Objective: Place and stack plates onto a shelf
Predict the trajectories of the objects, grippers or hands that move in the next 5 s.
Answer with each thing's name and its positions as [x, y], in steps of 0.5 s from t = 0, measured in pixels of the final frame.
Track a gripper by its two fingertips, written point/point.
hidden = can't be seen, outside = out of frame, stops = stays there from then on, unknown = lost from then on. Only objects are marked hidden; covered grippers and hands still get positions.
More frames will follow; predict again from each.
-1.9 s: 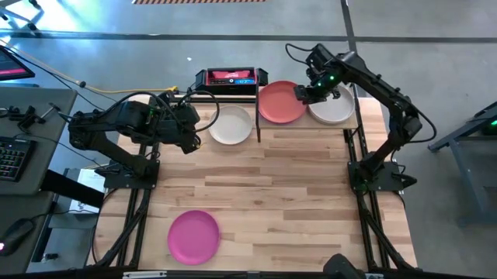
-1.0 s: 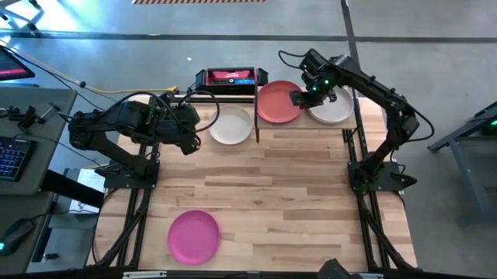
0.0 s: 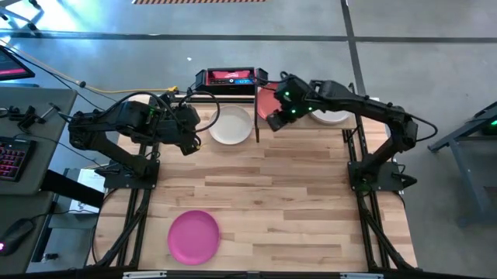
robot's left gripper: [193, 114]/[197, 121] [193, 114]/[197, 121] [193, 114]/[197, 121] [193, 114]/[197, 121] [193, 114]/[197, 121] [193, 114]/[197, 121] [193, 114]/[197, 121] [193, 114]/[197, 121] [194, 116]/[197, 124] [195, 131]/[198, 138] [190, 149]/[192, 156]
robot's right gripper: [272, 121]/[274, 119] [261, 128]/[263, 126] [260, 126]/[263, 124] [266, 125]/[269, 124] [267, 125]/[270, 123] [277, 114]/[281, 112] [276, 118]/[279, 116] [273, 120]/[276, 118] [275, 117]/[278, 116] [269, 141]/[272, 139] [260, 163]/[262, 160]

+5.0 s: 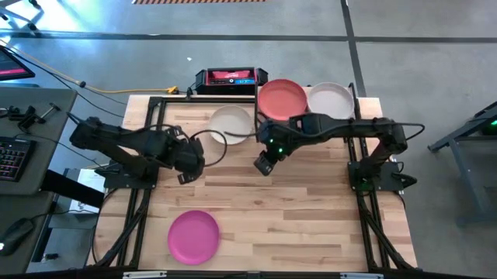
magenta plate: [193, 237] [193, 237] [193, 237] [193, 237] [193, 237] [193, 237] [192, 238] [192, 242] [193, 247] [201, 239] [210, 231]
robot's left gripper: [190, 149]/[192, 156] [182, 175]/[184, 182] [185, 201]/[185, 209] [184, 211]/[185, 218] [183, 210]/[185, 217] [184, 210]/[186, 216] [185, 214]/[187, 220] [187, 221]/[187, 222] [187, 222]/[187, 222] [190, 218]/[190, 218] [197, 210]/[197, 210]
robot's right gripper: [260, 163]/[262, 160] [259, 176]/[261, 173] [261, 191]/[263, 187] [262, 194]/[264, 191] [262, 195]/[264, 191] [262, 195]/[264, 191] [262, 195]/[264, 191] [262, 195]/[264, 191] [267, 197]/[269, 193] [269, 202]/[271, 197] [265, 203]/[269, 197]

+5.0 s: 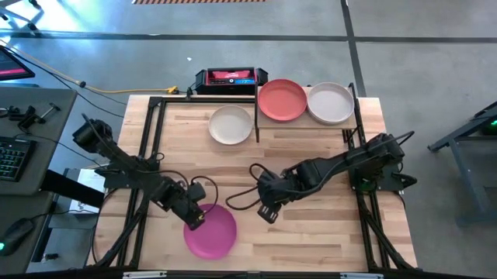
magenta plate: [210, 231] [225, 219] [236, 213] [235, 215] [239, 214] [243, 212] [248, 212] [254, 213] [262, 207] [260, 181] [264, 142]
robot's left gripper: [197, 210]/[197, 210] [210, 199]/[210, 199] [220, 194]/[220, 194] [219, 194]/[219, 194] [224, 194]/[224, 194] [225, 193]/[225, 193] [226, 191]/[227, 192] [231, 192]/[233, 196] [231, 187]/[233, 192] [221, 164]/[223, 168] [217, 148]/[219, 153]
robot's right gripper: [265, 203]/[269, 197] [255, 207]/[258, 201] [252, 203]/[256, 197] [255, 203]/[259, 197] [257, 202]/[261, 197] [261, 199]/[261, 198] [262, 198]/[262, 198] [267, 198]/[267, 198] [275, 190]/[275, 190] [275, 165]/[275, 165] [281, 129]/[281, 129]

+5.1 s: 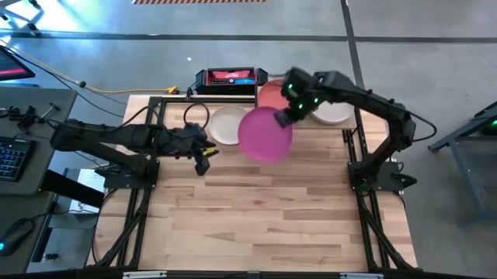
magenta plate: [265, 134] [276, 105] [281, 92] [281, 94] [283, 96] [284, 97] [285, 97] [283, 99] stops
robot's left gripper: [217, 146]/[219, 151] [210, 143]/[213, 148] [210, 142]/[213, 147] [209, 134]/[212, 138] [208, 130]/[211, 135] stops
robot's right gripper: [283, 123]/[283, 123] [294, 99]/[294, 99] [301, 87]/[301, 87] [299, 88]/[299, 88] [302, 91]/[302, 91] [303, 91]/[303, 91] [300, 89]/[303, 89] [300, 92]/[304, 92] [301, 86]/[305, 86] [301, 93]/[304, 93] [300, 92]/[304, 92]

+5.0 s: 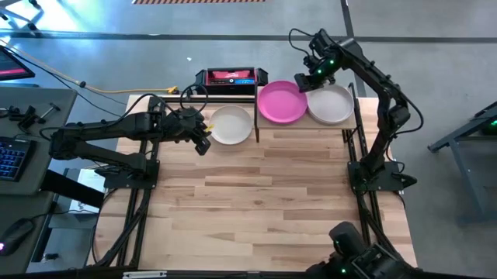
cream plate: [231, 125] [231, 125] [231, 125] [231, 125] [231, 125] [227, 122] [219, 118] [218, 105] [227, 101] [232, 101] [237, 98]
robot's left gripper: [207, 128]/[211, 132] [211, 127]/[213, 132] [219, 135]/[220, 141] [221, 140]/[221, 145] [221, 140]/[220, 145] [221, 141]/[221, 141] [216, 139]/[216, 139] [210, 128]/[210, 128] [216, 122]/[216, 122] [217, 120]/[217, 120] [222, 117]/[222, 117]
robot's right gripper: [300, 92]/[304, 92] [296, 89]/[299, 87] [290, 98]/[293, 96] [290, 100]/[292, 97] [290, 100]/[292, 97] [290, 100]/[292, 97] [287, 97]/[290, 94] [281, 86]/[284, 84] [276, 88]/[279, 85] [267, 92]/[270, 89] [264, 93]/[268, 90]

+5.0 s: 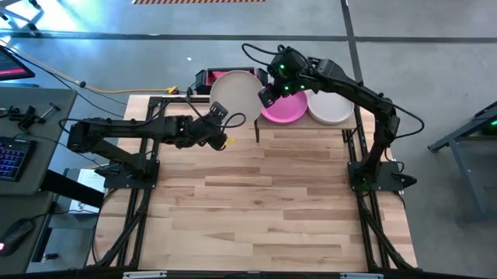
cream plate: [237, 98] [239, 95] [240, 95] [244, 95] [250, 94] [260, 95] [277, 93] [284, 95] stops
robot's left gripper: [222, 117]/[222, 117] [225, 115]/[225, 115] [228, 114]/[228, 114] [228, 112]/[227, 116] [229, 105]/[230, 112] stops
robot's right gripper: [264, 93]/[268, 90] [265, 93]/[267, 91] [267, 90]/[267, 90] [269, 87]/[269, 87] [273, 83]/[273, 83] [281, 82]/[281, 82] [297, 81]/[297, 81] [304, 85]/[304, 85] stops

